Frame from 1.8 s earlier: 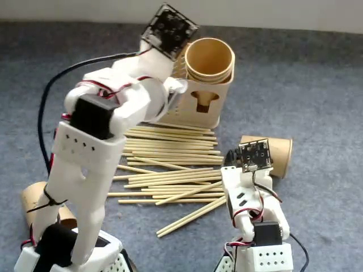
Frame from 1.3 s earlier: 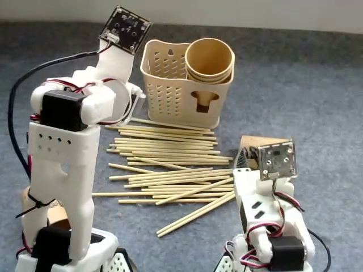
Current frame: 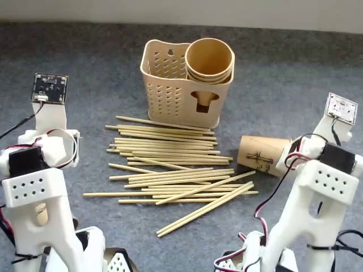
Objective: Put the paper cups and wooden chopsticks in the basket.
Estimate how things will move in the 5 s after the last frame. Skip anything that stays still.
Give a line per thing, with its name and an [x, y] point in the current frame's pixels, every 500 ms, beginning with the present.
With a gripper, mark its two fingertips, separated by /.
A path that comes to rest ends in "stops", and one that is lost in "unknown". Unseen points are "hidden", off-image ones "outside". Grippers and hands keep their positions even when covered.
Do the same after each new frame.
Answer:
brown paper cup: [265, 155] [265, 155] [265, 155] [265, 155] [273, 155] [277, 156] [279, 138] [274, 96] [256, 63] [239, 51] [226, 48]
left gripper: [50, 160]/[66, 159] [48, 162]/[64, 160] [50, 163]/[66, 162] [50, 163]/[66, 162] [50, 163]/[66, 162] [50, 163]/[66, 162] [51, 165]/[67, 164] [53, 169]/[69, 167] [53, 170]/[69, 169] stops
right gripper: [290, 159]/[312, 167] [278, 156]/[303, 161] [280, 152]/[306, 157] [280, 151]/[300, 155] [285, 152]/[296, 154] [286, 154]/[294, 155] [287, 144]/[295, 142] [284, 120]/[291, 117] [267, 92]/[273, 88] [249, 75]/[255, 70] [235, 66]/[242, 61]

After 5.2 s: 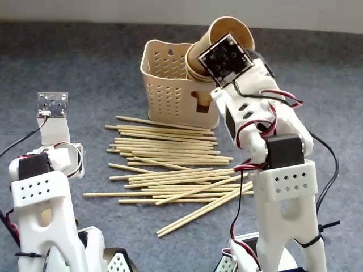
brown paper cup: [221, 47] [218, 50] [213, 57] [210, 62] stops
brown paper cup: [49, 209] [49, 209] [49, 209] [49, 209] [49, 209] [49, 209] [49, 209] [49, 209] [49, 209] [44, 206] [35, 201]
left gripper: [54, 172]/[70, 171] [54, 172]/[70, 171] [55, 172]/[71, 171] [56, 173]/[72, 172] [55, 171]/[71, 170] [45, 169]/[64, 170] [30, 173]/[52, 183] [23, 187]/[50, 204] [25, 199]/[56, 219] [26, 201]/[53, 219] [24, 201]/[42, 212]
right gripper: [230, 62]/[236, 57] [209, 63]/[218, 58] [195, 59]/[213, 52] [188, 62]/[212, 55] [192, 78]/[215, 68] [195, 102]/[217, 93] [199, 141]/[218, 132] [207, 159]/[223, 151] [211, 161]/[226, 154] stops

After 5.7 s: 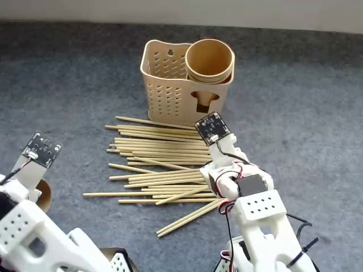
brown paper cup: [24, 194] [26, 179] [45, 157] [104, 117] [144, 95] [184, 73] [215, 55] [212, 52] [210, 57] [212, 59] [214, 60]
left gripper: [20, 200]/[27, 204] [17, 182]/[24, 185] [25, 159]/[32, 160] [79, 116]/[86, 118] [118, 96]/[126, 99] [157, 76]/[165, 79] [186, 59]/[196, 62] [173, 52]/[194, 57] [156, 54]/[178, 58] [163, 65]/[183, 70] [169, 74]/[187, 79]
right gripper: [211, 161]/[226, 154] [212, 160]/[227, 154] [223, 153]/[239, 149] [244, 147]/[261, 147] stops

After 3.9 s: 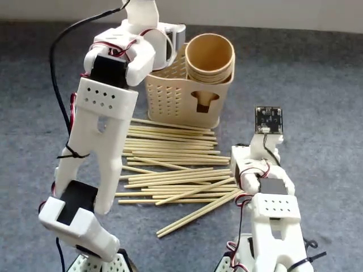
wooden chopstick: [205, 188] [205, 188] [205, 188] [205, 188] [205, 188] [205, 188] [205, 188] [205, 188] [200, 178] [195, 167] [201, 148]
wooden chopstick: [162, 173] [162, 173] [162, 173] [162, 173] [162, 173] [162, 173] [162, 173] [162, 173] [164, 166] [166, 158] [166, 158]
left gripper: [154, 52]/[177, 56] [162, 63]/[182, 67] [169, 74]/[187, 79] [166, 75]/[183, 80] [166, 114]/[180, 123] [172, 148]/[185, 161] [174, 164]/[186, 179] [173, 166]/[185, 181] [177, 169]/[185, 178] [182, 169]/[186, 174] [188, 153]/[192, 157]
right gripper: [243, 145]/[260, 146] [243, 145]/[260, 146] [243, 145]/[260, 146] [243, 145]/[260, 146] [265, 148]/[281, 151] [280, 147]/[295, 152] [287, 146]/[301, 152] stops

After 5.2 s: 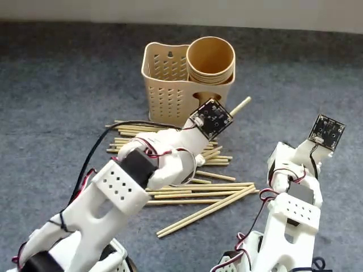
wooden chopstick: [204, 137] [209, 85] [182, 61] [155, 37] [169, 49] [182, 61] [187, 65] stops
left gripper: [191, 143]/[195, 147] [197, 96]/[201, 99] [175, 59]/[179, 61] [153, 21]/[157, 22] [153, 37]/[160, 39] [153, 54]/[164, 56] [166, 88]/[178, 92] [181, 123]/[193, 129] [185, 140]/[196, 148] [181, 146]/[191, 155] [177, 152]/[187, 162]

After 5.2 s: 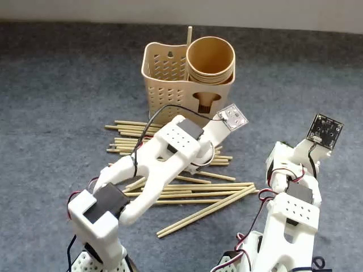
wooden chopstick: [166, 158] [169, 164] [170, 167] [170, 167] [171, 168] [173, 169] [175, 142] [167, 91] [155, 36] [142, 16] [145, 31]
left gripper: [176, 154]/[185, 164] [178, 157]/[184, 165] [180, 160]/[184, 164] [180, 160]/[184, 164] [181, 160]/[185, 164] [182, 159]/[186, 164] [180, 134]/[184, 138] [171, 77]/[176, 79] [161, 13]/[167, 13] [140, 3]/[147, 3] [142, 12]/[149, 12]

